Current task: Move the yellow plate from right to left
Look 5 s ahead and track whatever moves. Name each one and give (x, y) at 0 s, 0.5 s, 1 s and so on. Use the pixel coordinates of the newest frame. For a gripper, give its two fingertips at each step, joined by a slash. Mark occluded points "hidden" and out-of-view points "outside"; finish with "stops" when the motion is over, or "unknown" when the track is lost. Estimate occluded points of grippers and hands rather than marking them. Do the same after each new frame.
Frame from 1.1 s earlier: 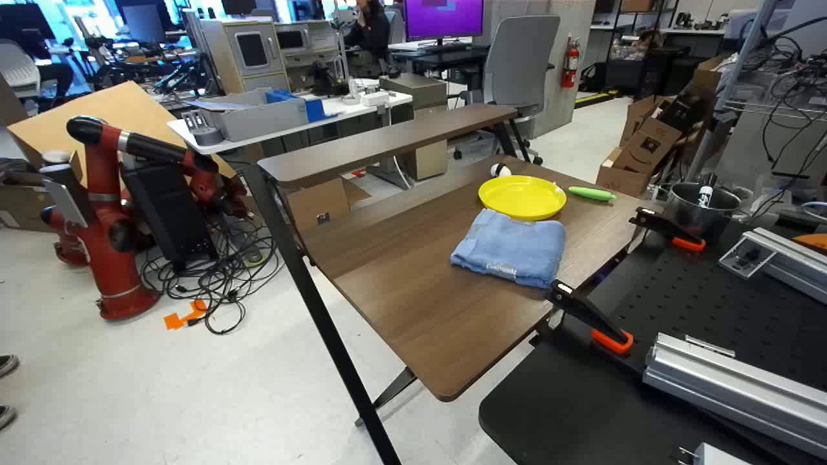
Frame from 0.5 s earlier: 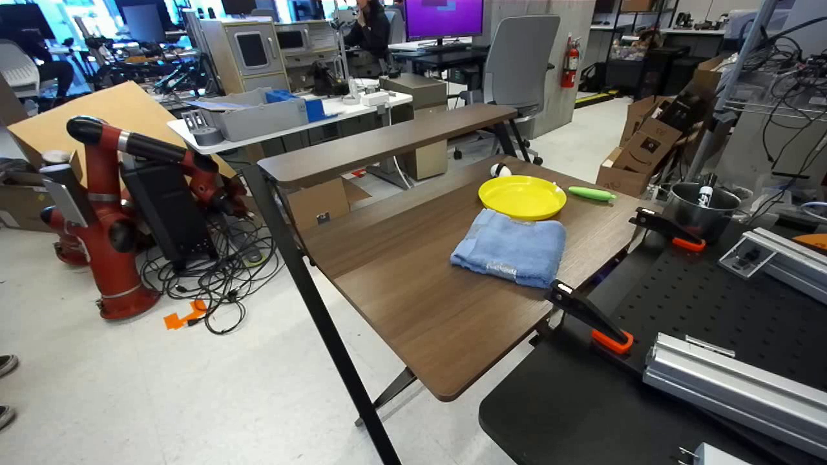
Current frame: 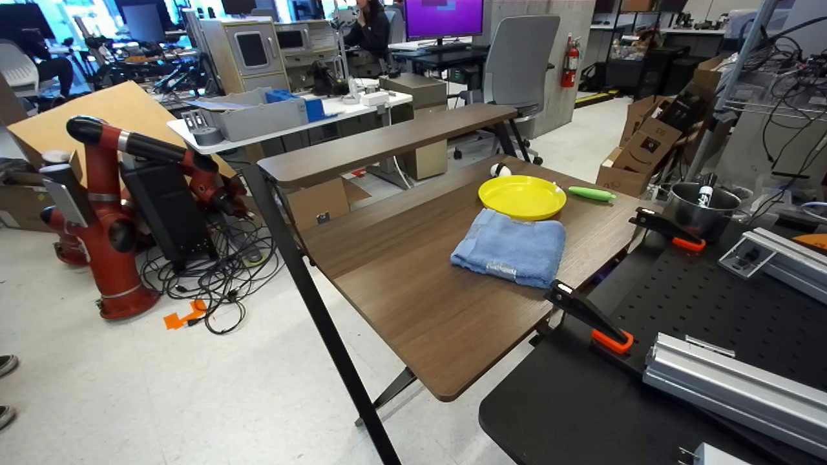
yellow plate: (522, 198) (522, 198) (522, 198) (522, 198) (522, 198) (522, 198) (522, 198) (516, 195) (508, 192) (501, 189) (503, 171)
gripper: (671, 10)/outside (601, 34)/(564, 15) (586, 80)/(551, 71) (581, 120)/(548, 115) (555, 144)/(525, 144) (553, 166)/(526, 171) (551, 174)/(525, 181) (541, 182)/(528, 186) (533, 181)/(532, 182) (528, 179)/(527, 179) (524, 161)/(523, 161)

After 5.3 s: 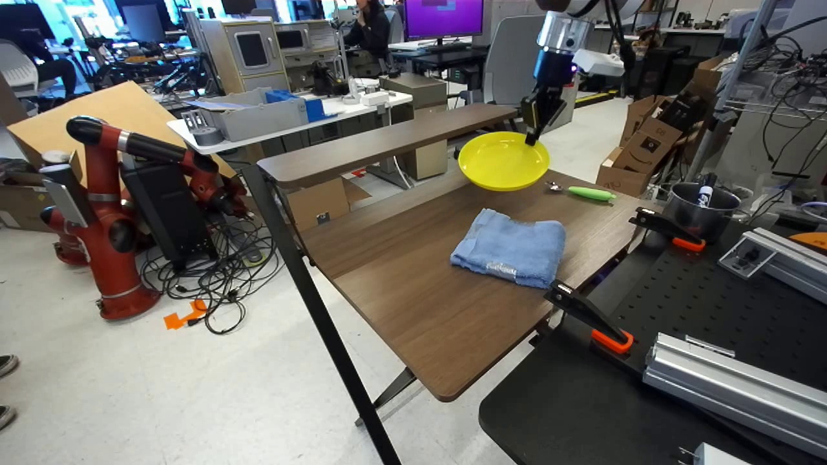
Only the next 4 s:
yellow plate: (504, 161) (481, 173) (458, 185) (435, 201) (414, 219) (392, 238) (382, 251) stops
gripper: (531, 145)/(530, 145) (519, 135)/(518, 135) (487, 159)/(486, 159) (459, 173)/(458, 173) (438, 187)/(437, 187) (420, 210)/(419, 211) (414, 223)/(411, 225) (418, 216)/(400, 226) (423, 206)/(395, 221)

